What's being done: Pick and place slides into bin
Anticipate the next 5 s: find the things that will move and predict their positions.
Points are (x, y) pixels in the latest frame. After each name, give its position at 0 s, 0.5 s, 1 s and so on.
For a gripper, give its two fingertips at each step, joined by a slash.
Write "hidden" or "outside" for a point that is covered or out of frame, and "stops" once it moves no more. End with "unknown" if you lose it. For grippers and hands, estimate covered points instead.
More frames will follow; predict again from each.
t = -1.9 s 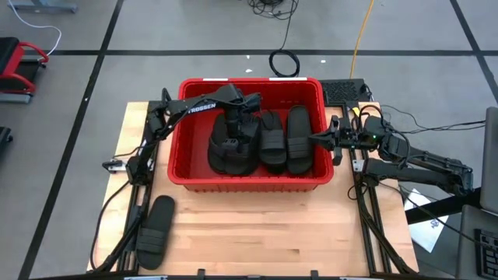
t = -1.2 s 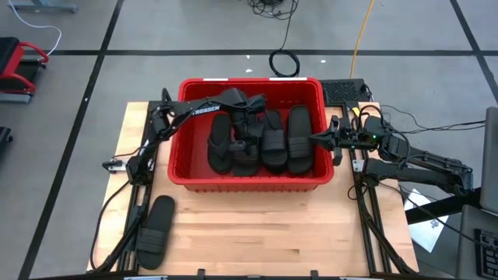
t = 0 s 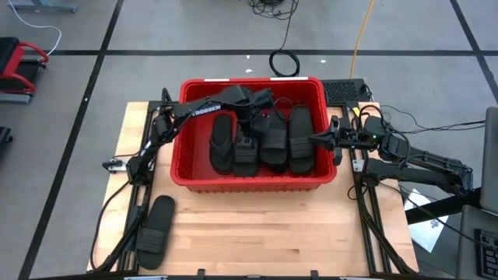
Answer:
robot's left gripper: (258, 138)/(254, 148) (255, 128)/(251, 137) (228, 142)/(228, 143) (208, 188)/(208, 188) (178, 192)/(178, 192) (176, 205)/(176, 205) (176, 216)/(176, 216) (167, 219)/(167, 219) (148, 231)/(147, 232) (156, 228)/(151, 237) (156, 230)/(152, 245)
robot's right gripper: (309, 137)/(309, 137) (309, 137)/(309, 137) (310, 141)/(310, 141) (317, 128)/(317, 128) (318, 124)/(318, 124) (319, 126)/(319, 126) stops

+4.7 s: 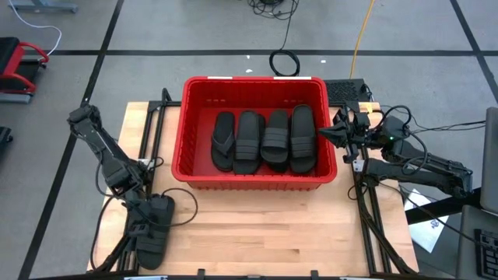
black slide sandal: (155, 233) (155, 233) (155, 235) (160, 238) (173, 203) (182, 154) (164, 149) (156, 142) (198, 124) (211, 117) (215, 122)
robot's left gripper: (156, 227)/(151, 240) (155, 230)/(151, 246) (153, 244)/(150, 257) (155, 256)/(155, 256) (157, 258)/(157, 258) (182, 174)/(182, 174) (147, 175)/(147, 175) (150, 159)/(150, 159) (197, 147)/(197, 147) (212, 131)/(212, 131) (214, 143)/(214, 143)
robot's right gripper: (319, 130)/(319, 130) (319, 130)/(319, 130) (318, 130)/(318, 130) (318, 131)/(318, 131) (318, 131)/(318, 131) (318, 131)/(318, 131) (318, 124)/(318, 124) (319, 119)/(319, 119) (318, 118)/(318, 118) (317, 122)/(317, 122) (315, 125)/(315, 125)

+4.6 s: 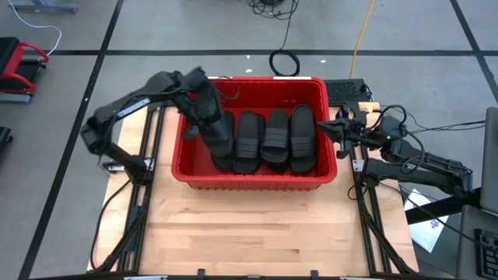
black slide sandal: (212, 117) (216, 123) (219, 129) (223, 135) stops
robot's left gripper: (213, 134)/(213, 134) (214, 145)/(214, 145) (218, 149)/(218, 149) (221, 150)/(221, 150) (224, 144)/(224, 146) (225, 139)/(224, 147) (227, 135)/(225, 146) (232, 121)/(227, 128) (200, 127)/(200, 127) (199, 127)/(199, 127) (180, 133)/(180, 133)
robot's right gripper: (317, 122)/(317, 122) (315, 125)/(315, 125) (315, 125)/(315, 125) (315, 125)/(315, 125) (317, 124)/(317, 124) (319, 124)/(319, 124) (318, 125)/(318, 125) (325, 129)/(325, 129) (328, 127)/(328, 127) (322, 126)/(322, 126) (320, 136)/(320, 136)

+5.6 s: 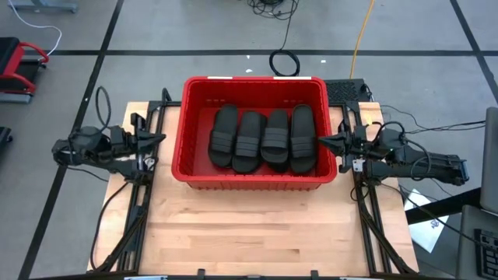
robot's left gripper: (165, 137)/(165, 137) (175, 150)/(175, 150) stops

